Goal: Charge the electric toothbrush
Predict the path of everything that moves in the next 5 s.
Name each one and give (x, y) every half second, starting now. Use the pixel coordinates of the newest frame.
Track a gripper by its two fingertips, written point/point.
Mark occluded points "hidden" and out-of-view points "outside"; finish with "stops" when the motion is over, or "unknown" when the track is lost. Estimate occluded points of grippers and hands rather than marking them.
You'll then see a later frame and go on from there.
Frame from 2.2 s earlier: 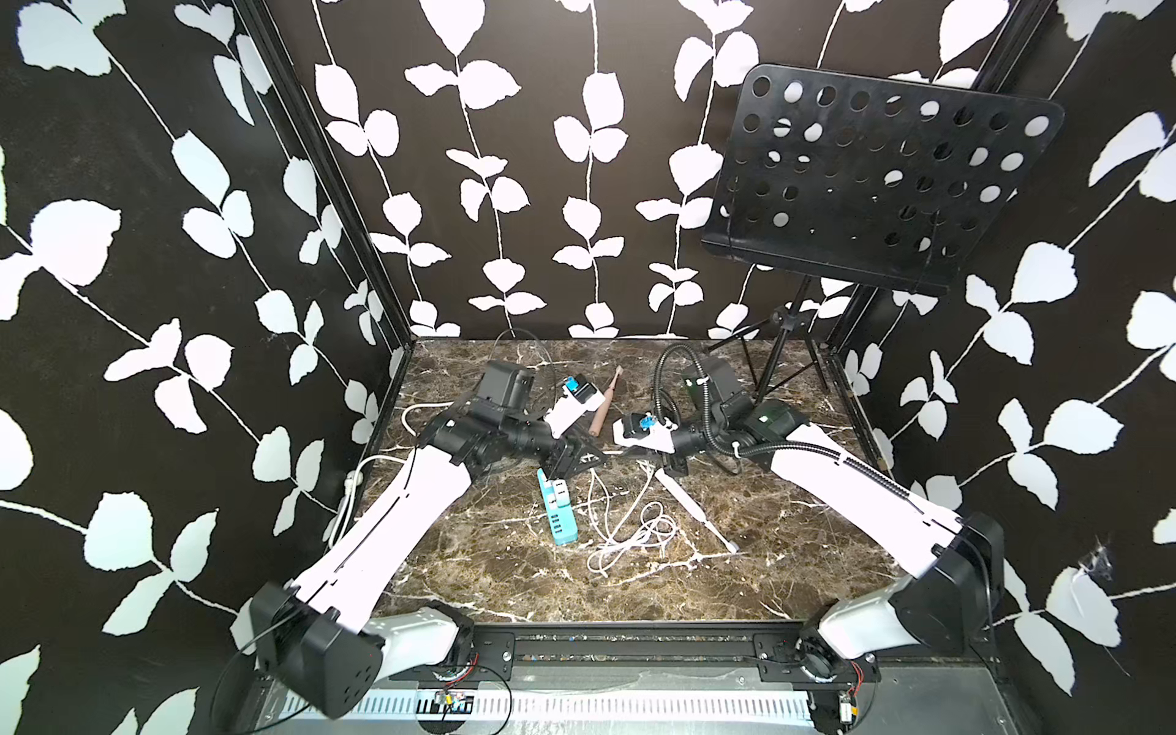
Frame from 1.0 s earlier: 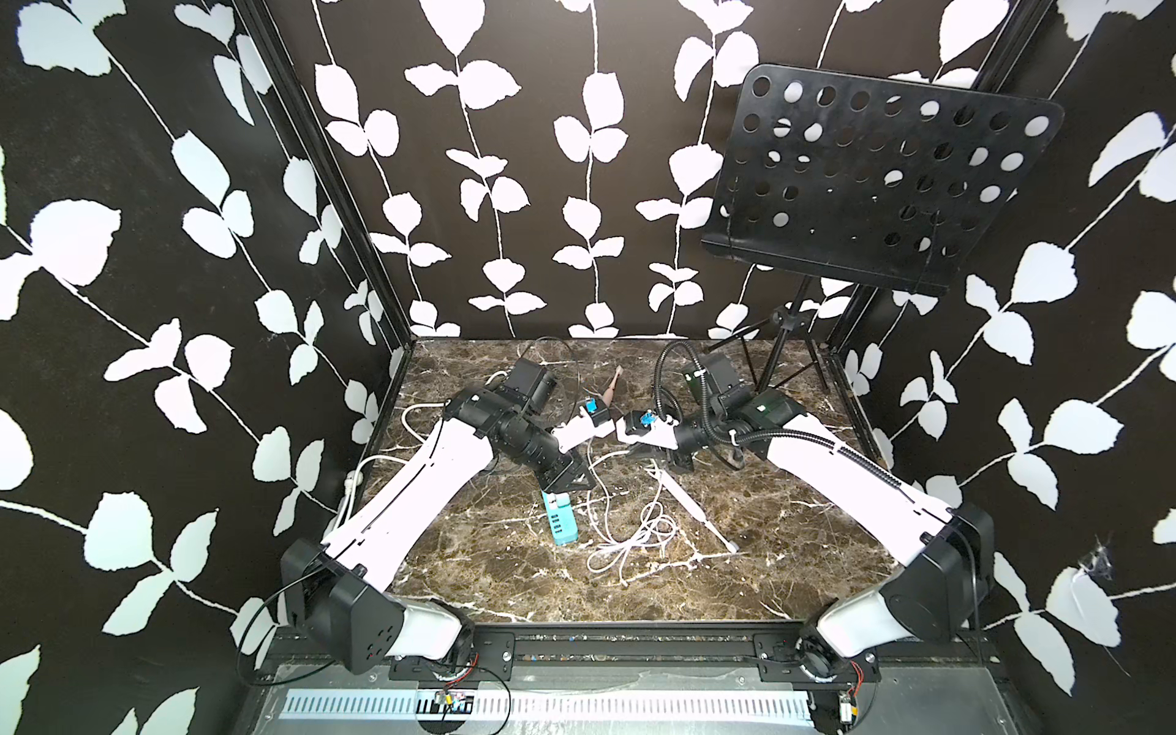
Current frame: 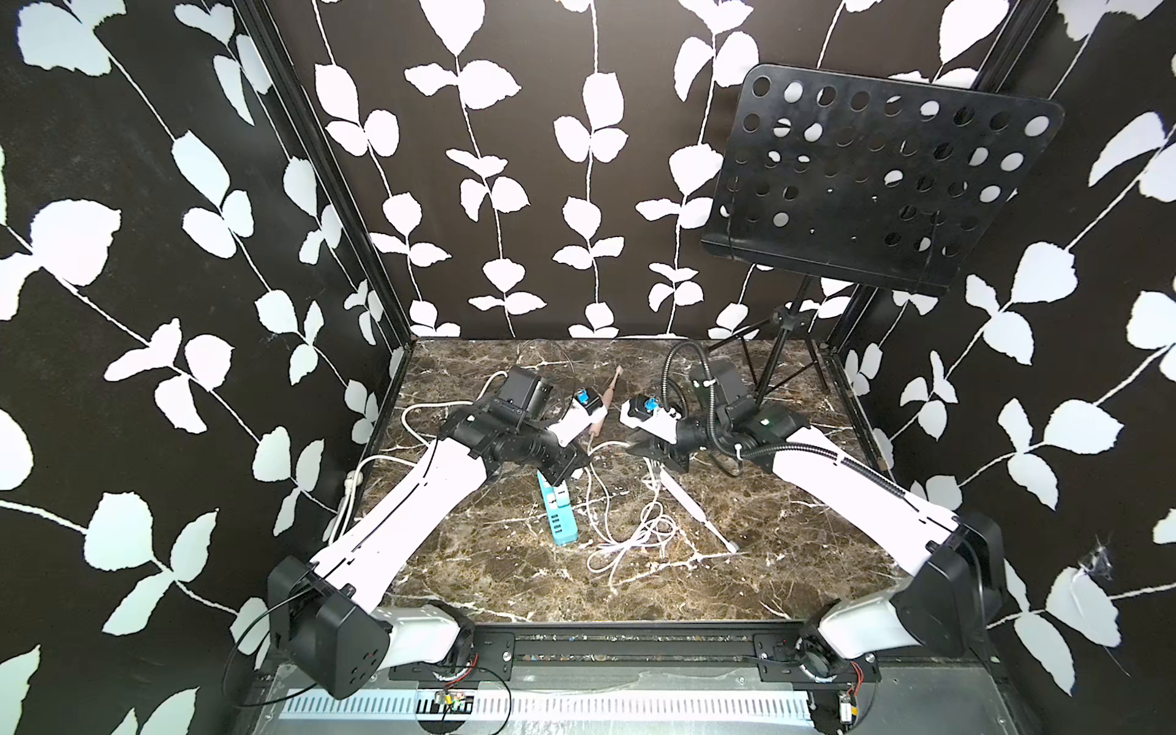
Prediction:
left gripper: (586, 467)/(592, 459) (593, 458)/(597, 450) (590, 459)/(594, 452) (588, 458)/(592, 450) (587, 459)/(591, 451) (586, 462)/(590, 454) (582, 474)/(588, 463) (582, 480)/(587, 470) (581, 486)/(586, 476) (569, 488)/(572, 477) (549, 491)/(549, 475)
right gripper: (625, 447)/(627, 452) (626, 436)/(628, 443) (597, 437)/(599, 445) (590, 435)/(592, 443) (590, 439)/(592, 446) (590, 442)/(591, 450) (588, 448)/(590, 456) (587, 451)/(589, 458) (586, 453)/(588, 461) (579, 458)/(581, 465) (566, 465)/(569, 472)

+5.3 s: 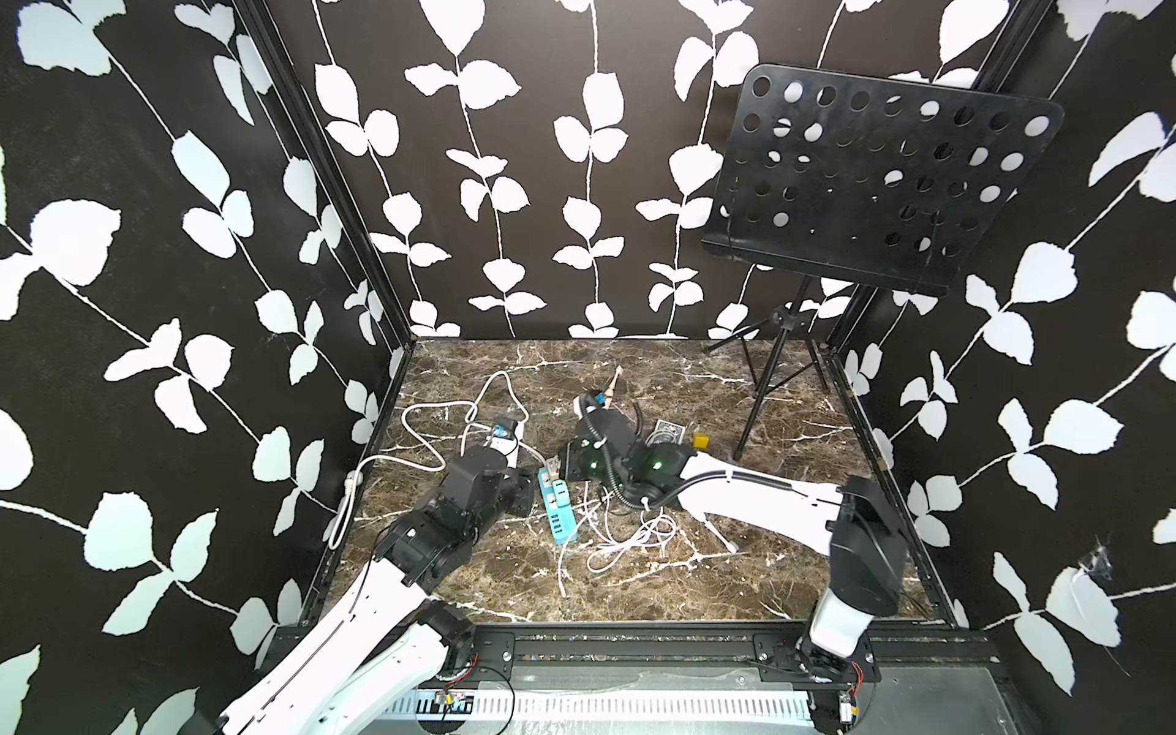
left gripper: (536, 492)/(535, 474) (531, 503)/(526, 483) (531, 503)/(527, 483) (530, 504)/(525, 484) (529, 506)/(523, 485) (528, 508)/(521, 486) (526, 508)/(519, 486) (523, 507)/(515, 484) (521, 507)/(511, 483) stops
right gripper: (559, 469)/(562, 476) (549, 491)/(555, 496) (542, 496)/(548, 502) (540, 500)/(546, 506) (538, 504)/(543, 510) (536, 508)/(541, 513) (534, 508)/(539, 513) (528, 501)/(534, 506) (523, 493)/(528, 499) stops

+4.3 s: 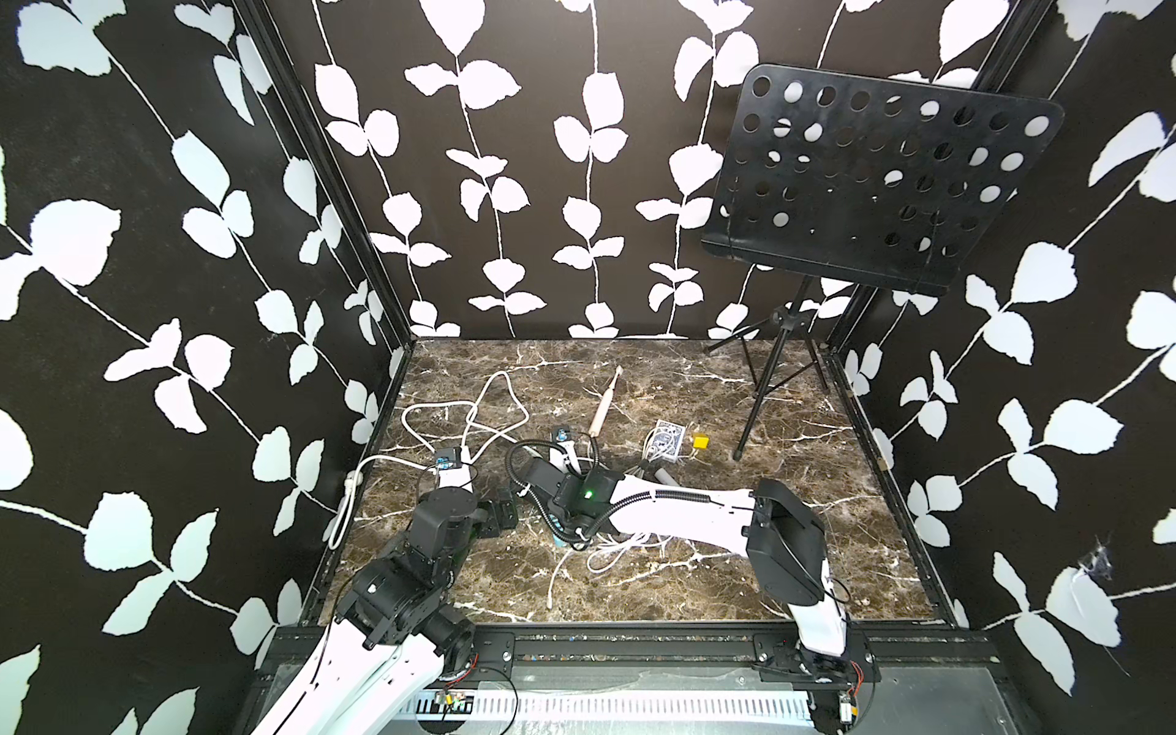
right gripper: (520, 491)/(526, 496) (517, 489)/(522, 495) (518, 490)/(523, 496) (526, 493)/(532, 499) (535, 496)/(540, 502) (535, 498)/(541, 504) (536, 501)/(542, 506) (539, 502)/(544, 507) (544, 501)/(549, 506) stops

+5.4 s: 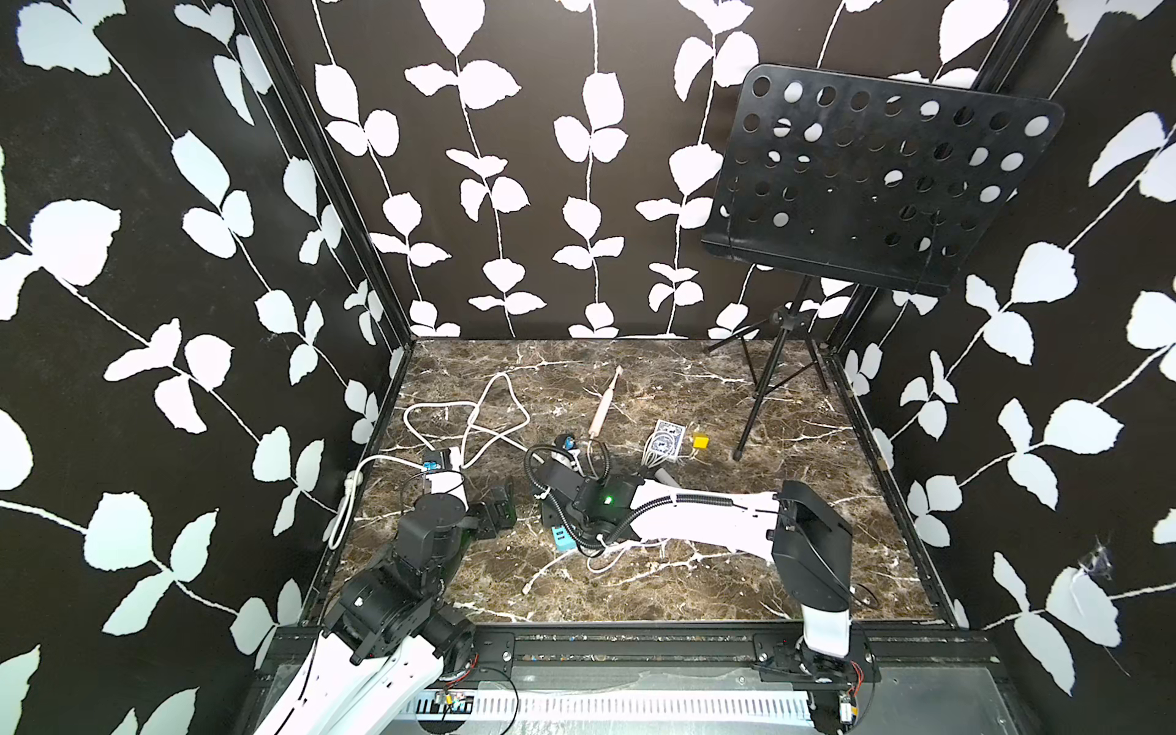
white charging cable: (608, 540) (608, 540) (608, 540) (608, 540) (608, 540) (611, 538) (617, 532) (620, 524) stops
left gripper: (516, 503)/(511, 476) (506, 505)/(498, 476) (490, 516)/(479, 487) (487, 522)/(475, 491) (486, 521)/(476, 490) (510, 498)/(506, 468) (570, 461)/(570, 435) (617, 443)/(619, 429) (632, 435)/(638, 422) (630, 432)/(636, 420) (612, 434)/(616, 425)
right gripper: (542, 516)/(553, 522) (541, 544)/(553, 552) (542, 559)/(556, 569) (545, 569)/(557, 576) (552, 571)/(560, 576) (565, 549)/(572, 550) (588, 497)/(594, 494) (613, 467)/(618, 463) (620, 457)/(625, 453) (628, 458)/(638, 453) (661, 480)/(680, 467)

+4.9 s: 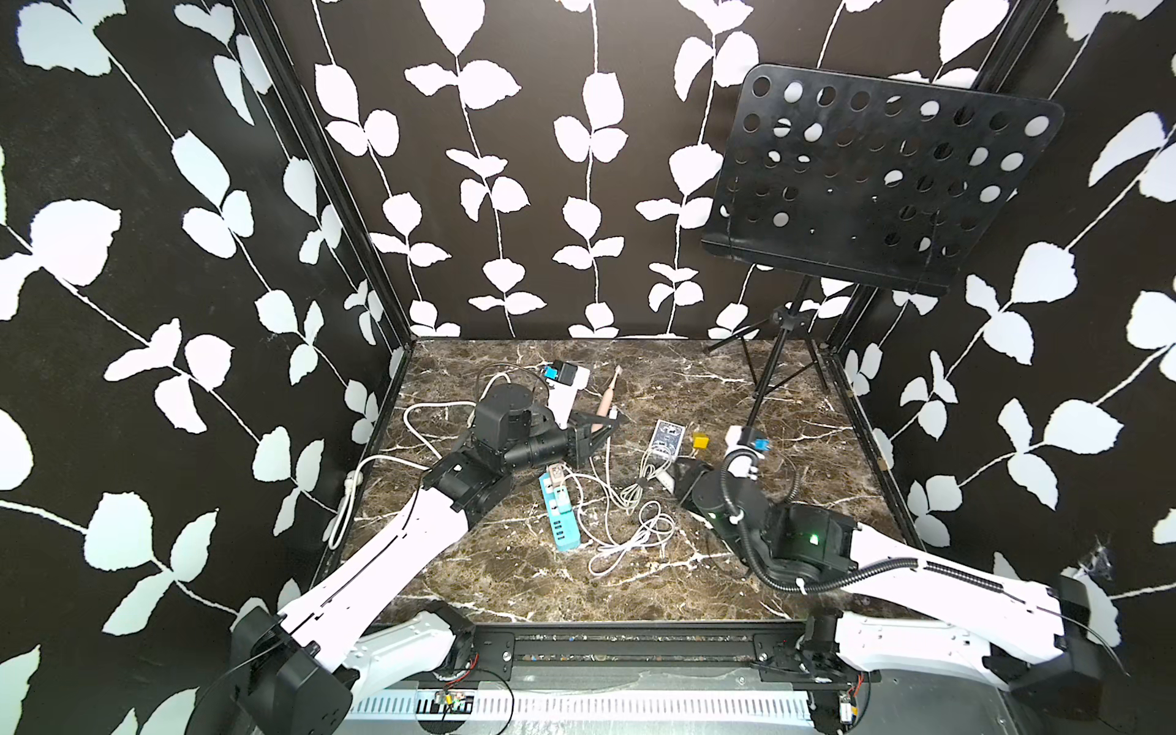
white electric toothbrush: (693, 507) (693, 507) (693, 507) (704, 503) (709, 494) (726, 507) (724, 509) (737, 470) (754, 429) (747, 421) (742, 421)
left gripper: (614, 432)/(617, 423) (605, 443)/(608, 435) (603, 444)/(607, 437) (605, 445)/(608, 437) (608, 445)/(612, 437) (610, 445)/(614, 437) (612, 445)/(615, 437) (643, 455)/(647, 448) (686, 479)/(690, 472) (704, 491)/(708, 484) (706, 483)/(709, 476)
right gripper: (658, 472)/(676, 459) (673, 513)/(695, 500) (680, 515)/(700, 504) (702, 514)/(713, 503) (720, 503)/(720, 489) (722, 507)/(737, 513) (714, 517)/(729, 524) (720, 479)/(732, 490) (736, 438)/(747, 451) (731, 432)/(743, 442) (726, 432)/(739, 441)

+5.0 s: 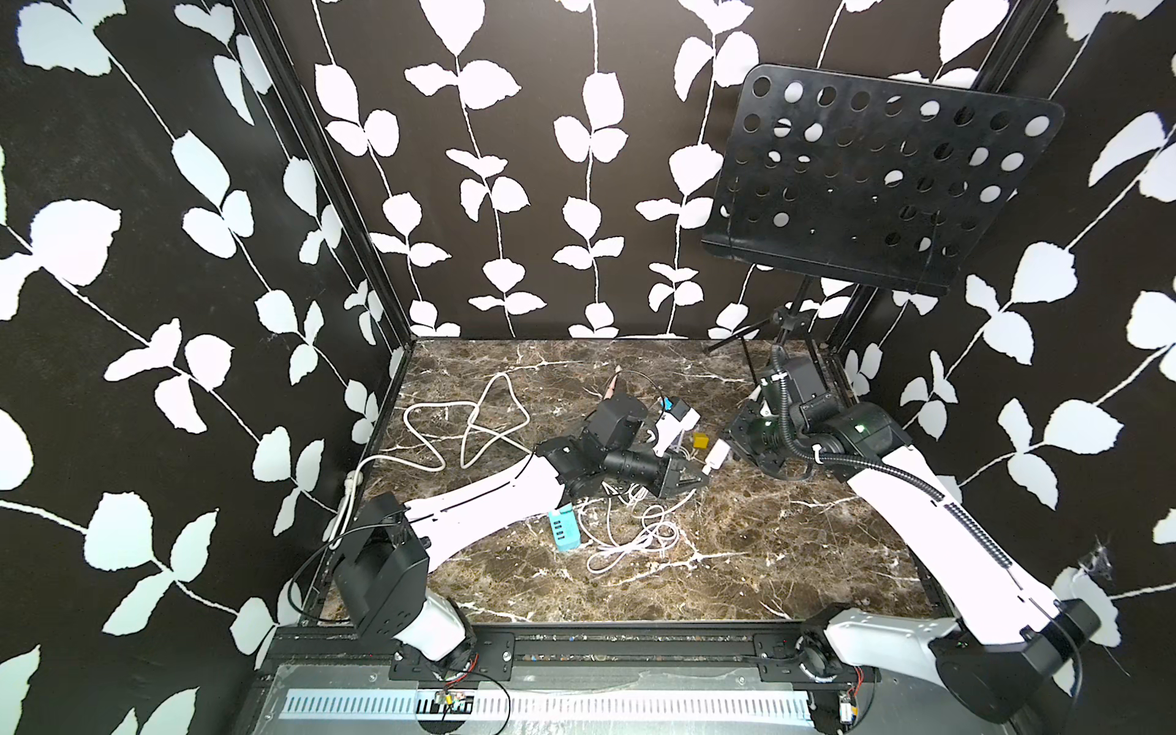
white electric toothbrush: (742, 421) (738, 418) (733, 415) (729, 413) (722, 411) (713, 408) (716, 410) (722, 420) (755, 450) (779, 510) (786, 526)
left gripper: (706, 483)/(709, 476) (705, 481)/(709, 474) (703, 481)/(707, 474) (702, 478)/(705, 470) (699, 478)/(703, 470) (696, 478)/(700, 470) (694, 479)/(698, 472) (691, 485)/(695, 477) (687, 478)/(692, 464) (654, 470)/(663, 451) (617, 467)/(625, 448)
right gripper: (726, 432)/(739, 441) (723, 430)/(736, 439) (716, 428)/(729, 437) (711, 426)/(723, 435) (706, 424)/(719, 431) (700, 425)/(713, 430) (700, 428)/(713, 434) (702, 437)/(715, 444) (729, 462)/(740, 472) (755, 520)/(766, 531) (763, 531)/(772, 544)

